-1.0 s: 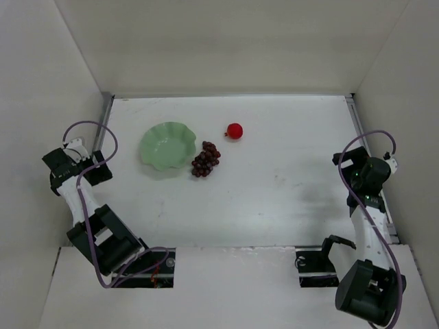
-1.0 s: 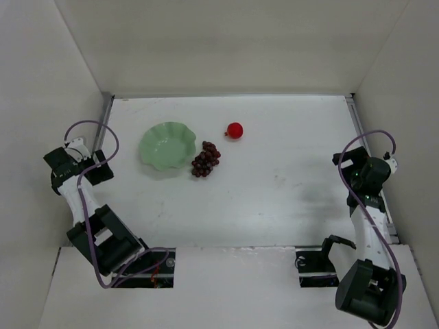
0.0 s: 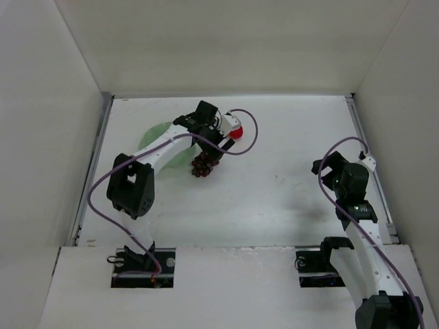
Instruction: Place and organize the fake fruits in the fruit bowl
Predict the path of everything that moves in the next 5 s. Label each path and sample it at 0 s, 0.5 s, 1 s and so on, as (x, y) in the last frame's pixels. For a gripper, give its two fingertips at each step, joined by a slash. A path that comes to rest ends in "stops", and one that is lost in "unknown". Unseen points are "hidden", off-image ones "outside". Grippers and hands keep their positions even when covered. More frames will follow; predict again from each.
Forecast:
dark red grape bunch: (206, 160) (208, 157) (213, 151) (182, 140) (173, 148) (171, 152) (171, 152) hidden hidden (171, 152) (171, 152)
red pomegranate: (235, 131) (235, 131) (235, 131) (235, 131) (235, 131) (235, 131) (234, 131) (232, 132) (201, 129) (165, 130) (165, 138)
robot's left gripper: (209, 143)/(220, 157) (209, 155)/(214, 160) (218, 145)/(219, 147) (176, 112)/(178, 113) (159, 105)/(181, 117) (233, 111)/(249, 126) (232, 120)/(248, 134) (233, 129)/(242, 138) (202, 104)/(214, 115) (160, 127)/(178, 135) (136, 119)/(159, 124)
robot's right gripper: (316, 161)/(333, 176) (317, 163)/(334, 177) (317, 164)/(334, 178) (315, 165)/(333, 179) (315, 164)/(333, 179) (314, 164)/(332, 178) (313, 166)/(331, 180) stops

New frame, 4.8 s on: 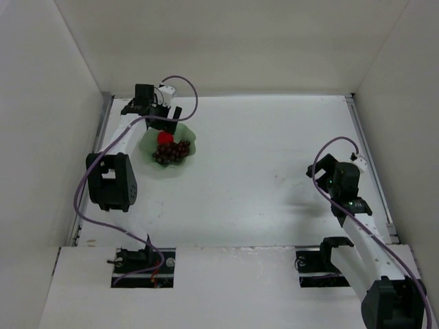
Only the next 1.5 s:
robot's left gripper: (154, 121)/(175, 129) (88, 155)/(113, 149) (89, 171)/(112, 162) (89, 170)/(112, 160)

